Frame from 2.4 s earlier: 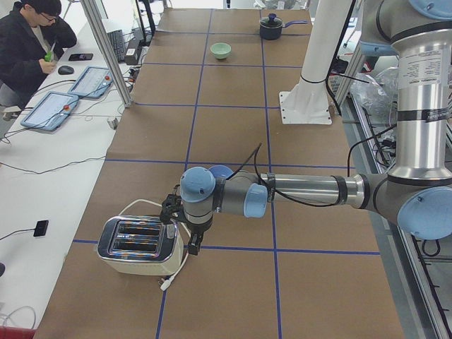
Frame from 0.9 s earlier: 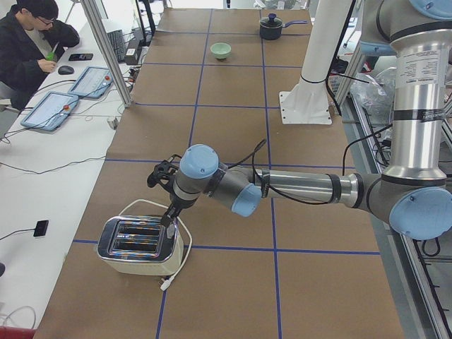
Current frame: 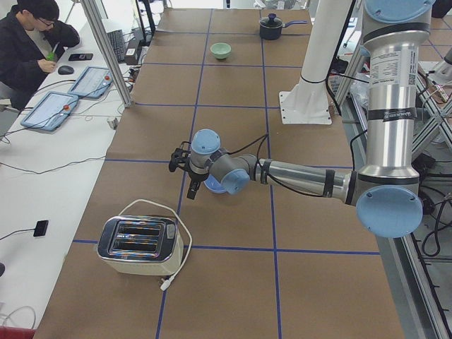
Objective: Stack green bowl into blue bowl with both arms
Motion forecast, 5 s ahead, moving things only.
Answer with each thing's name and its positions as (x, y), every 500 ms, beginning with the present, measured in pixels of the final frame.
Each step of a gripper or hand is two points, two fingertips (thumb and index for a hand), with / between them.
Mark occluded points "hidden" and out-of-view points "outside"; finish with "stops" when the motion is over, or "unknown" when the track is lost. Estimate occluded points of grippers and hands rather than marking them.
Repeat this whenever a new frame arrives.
blue bowl: (218, 182) (218, 182) (218, 182) (215, 165) (213, 146) (214, 128) (220, 114) (226, 100) stops
robot's left gripper: (191, 196)/(199, 177) (207, 196)/(214, 179) (213, 193)/(217, 185) (215, 189)/(215, 188) (214, 169)/(214, 168) (212, 125)/(213, 124) (223, 107)/(223, 107) (224, 108)/(224, 107) (225, 109)/(225, 108) (222, 109)/(224, 101) (211, 113)/(215, 101)

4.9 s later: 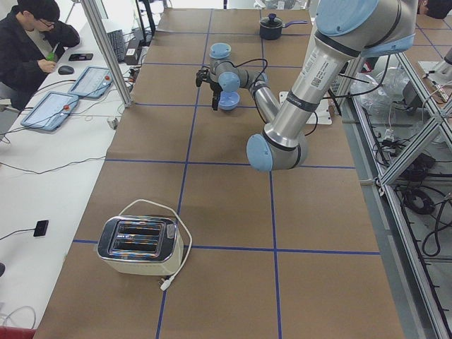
green bowl: hidden (220, 51) (220, 51) (220, 51) (220, 51) (220, 51) (220, 51) (218, 51) (214, 51) (211, 55) (213, 68)
robot's left gripper: (215, 111)/(218, 98) (195, 129)/(202, 116) (170, 174)/(183, 157) (168, 239)/(179, 215) (184, 266)/(192, 239) (189, 266)/(196, 238) (189, 265)/(196, 238) (189, 265)/(197, 238) (190, 265)/(197, 238) (192, 256)/(198, 229) (193, 253)/(198, 226)
robot's right gripper: (225, 10)/(224, 3) (219, 12)/(219, 7) (217, 21)/(218, 16) (216, 34)/(215, 28) (217, 39)/(216, 32) (217, 45)/(215, 39) (219, 48)/(217, 43) (219, 47)/(219, 47) (218, 47)/(218, 46) (209, 51)/(209, 50) (216, 65)/(216, 65)

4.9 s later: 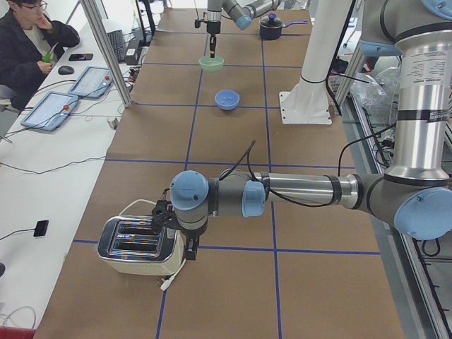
green bowl: (211, 64) (218, 78) (225, 92) (226, 96) stops
hand on the left: (49, 63)/(53, 64) (52, 59)/(57, 60) (55, 55)/(60, 57) stops
robot's left gripper: (193, 253)/(198, 226) (193, 253)/(198, 226) (193, 253)/(198, 225) (193, 253)/(198, 225) (193, 253)/(198, 225) (193, 253)/(198, 225) (197, 255)/(201, 228) (196, 252)/(200, 225) (194, 245)/(197, 218) (193, 240)/(196, 214) (195, 242)/(198, 215)
robot's right gripper: (213, 60)/(213, 59) (224, 80)/(224, 80) (228, 88)/(228, 88) (229, 90)/(229, 90) (229, 91)/(229, 91) (229, 92)/(229, 91) (221, 86)/(223, 81) (203, 56)/(204, 48) (210, 28)/(209, 21) (224, 11)/(222, 3) (228, 3)/outside

